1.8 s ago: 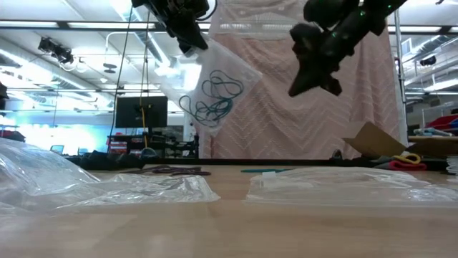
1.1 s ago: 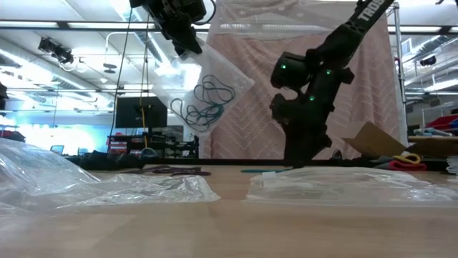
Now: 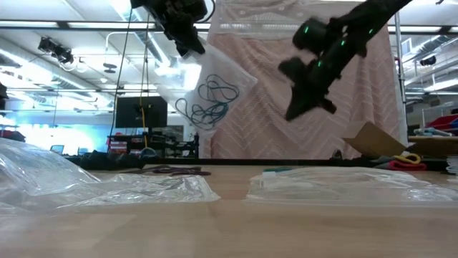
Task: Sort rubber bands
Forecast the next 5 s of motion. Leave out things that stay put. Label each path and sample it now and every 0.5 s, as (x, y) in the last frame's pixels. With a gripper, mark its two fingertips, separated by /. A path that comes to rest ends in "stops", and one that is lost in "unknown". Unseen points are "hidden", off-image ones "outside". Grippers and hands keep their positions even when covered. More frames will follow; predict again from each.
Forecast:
clear zip bag with green rubber bands: (205, 86) (204, 93) (200, 97) (196, 99) (208, 92) (220, 85) (232, 82) (243, 81) (249, 80) stops
green rubber band: (277, 170) (277, 170) (276, 170) (276, 169) (276, 119) (276, 70) (269, 46) (267, 42) (268, 40) (270, 47) (271, 46)
robot's left gripper: (203, 52)/(203, 52) (204, 60)/(204, 60) (195, 62)/(195, 62) (195, 62)/(195, 62) (199, 61)/(199, 61) (212, 51)/(212, 51) (223, 48)/(223, 48) (233, 52)/(233, 52) (240, 48)/(240, 48) (242, 51)/(242, 51) (242, 52)/(242, 52)
robot's right gripper: (286, 117)/(286, 117) (293, 114)/(293, 115) (279, 165)/(292, 173) (291, 182)/(293, 182) (283, 129)/(283, 129) (273, 51)/(273, 51) (265, 31)/(265, 31) (264, 25)/(264, 26) (265, 29)/(265, 29) (269, 39)/(269, 39) (268, 33)/(268, 33)

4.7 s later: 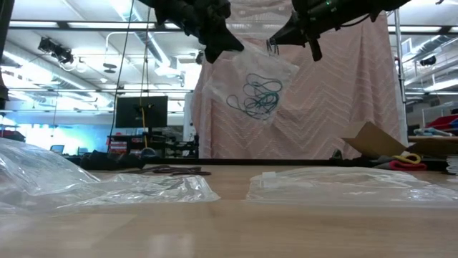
green rubber band: (273, 47) (270, 45) (270, 43) (271, 48) (272, 53) (274, 53) (278, 59) (276, 55) (274, 51) (271, 48) (269, 52)
robot's right gripper: (270, 41)/(270, 41) (268, 31)/(268, 31) (269, 31)/(269, 31) (272, 46)/(272, 46) (276, 54)/(276, 54) (271, 48)/(271, 48) (274, 54)/(274, 54) (270, 44)/(270, 44) (271, 48)/(271, 48) (271, 47)/(271, 47) (268, 37)/(268, 37)

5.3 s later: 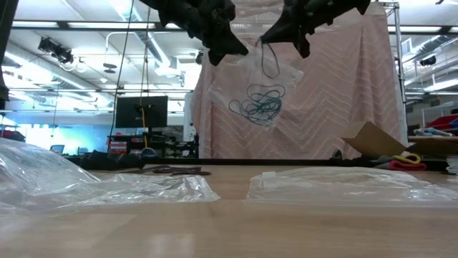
clear zip bag with green rubber bands: (255, 85) (252, 86) (248, 85) (246, 84) (247, 85) (245, 85) (240, 83) (235, 79) (237, 73) (238, 67) (242, 65)
green rubber band: (269, 59) (276, 69) (277, 70) (276, 71) (274, 74) (268, 78) (256, 83) (240, 85) (241, 80) (242, 75) (247, 76)
robot's right gripper: (262, 43)/(262, 43) (263, 51)/(263, 51) (266, 57)/(266, 57) (264, 54)/(264, 54) (268, 56)/(268, 56) (256, 69)/(256, 69) (250, 58)/(251, 68) (245, 52)/(249, 69) (243, 44)/(246, 62) (246, 28)/(246, 52) (257, 30)/(258, 49)

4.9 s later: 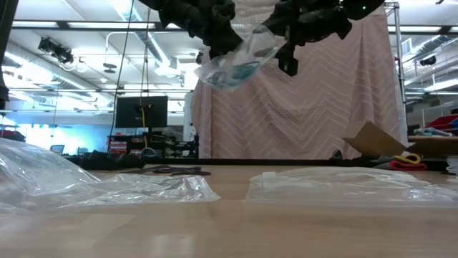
clear zip bag with green rubber bands: (239, 62) (256, 80) (260, 76) (262, 74) (263, 74) (264, 73) (264, 71) (263, 69) (264, 68) (267, 67) (269, 66)
green rubber band: (243, 70) (264, 99) (269, 93) (275, 89) (277, 89) (278, 88) (279, 86) (277, 85) (278, 84) (281, 81) (284, 78)
robot's left gripper: (247, 50)/(247, 50) (248, 45)/(248, 45) (250, 39)/(250, 39) (252, 36)/(252, 36) (252, 40)/(252, 36) (250, 42)/(250, 33) (244, 33)/(244, 23) (248, 29)/(247, 21) (247, 25)/(247, 23) (247, 30)/(247, 26) (246, 32)/(247, 32)
robot's right gripper: (254, 34)/(255, 54) (263, 21)/(264, 35) (259, 34)/(260, 46) (256, 43)/(256, 44) (257, 45)/(257, 45) (258, 44)/(258, 44) (260, 41)/(260, 41) (260, 40)/(260, 40) (259, 40)/(259, 40) (258, 37)/(258, 37) (257, 36)/(257, 36)

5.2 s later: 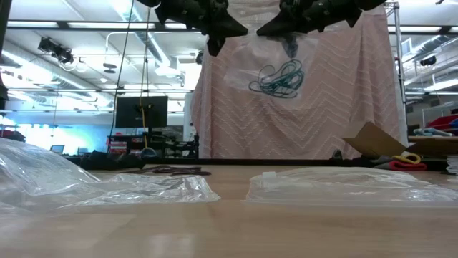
clear zip bag with green rubber bands: (270, 65) (269, 67) (269, 67) (272, 65) (272, 64) (270, 67) (273, 73) (272, 75) (268, 72) (260, 72) (253, 71)
green rubber band: (285, 77) (283, 82) (282, 85) (284, 83) (284, 81) (280, 85) (284, 92) (283, 95) (278, 92) (264, 90) (249, 89)
robot's left gripper: (247, 32)/(247, 32) (246, 31)/(246, 31) (249, 26)/(249, 26) (250, 24)/(250, 24) (251, 23)/(251, 23) (250, 25)/(250, 25) (247, 28)/(247, 28) (243, 33)/(243, 32) (247, 39)/(247, 27) (254, 46)/(255, 33) (255, 41)/(255, 41)
robot's right gripper: (257, 34)/(257, 35) (255, 26)/(255, 34) (254, 24)/(254, 31) (254, 23)/(254, 29) (254, 24)/(254, 25) (255, 28)/(255, 28) (258, 37)/(258, 37) (258, 38)/(258, 38) (257, 34)/(257, 34) stops

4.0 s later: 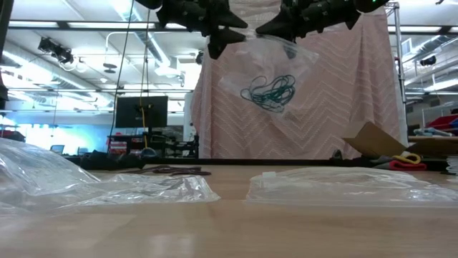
clear zip bag with green rubber bands: (268, 72) (260, 72) (253, 71) (240, 67) (247, 65) (253, 63) (252, 59) (253, 64) (255, 66) stops
green rubber band: (278, 92) (264, 90) (249, 89) (230, 84) (245, 83) (256, 81) (252, 77) (255, 82) (258, 84) stops
robot's left gripper: (247, 39)/(247, 27) (254, 46)/(255, 33) (255, 41)/(255, 41) (253, 37)/(253, 37) (251, 36)/(251, 35) (253, 30)/(253, 30) (254, 28)/(254, 28) (254, 31)/(254, 28) (253, 34)/(254, 24) (255, 32)/(255, 24) (256, 25)/(256, 24)

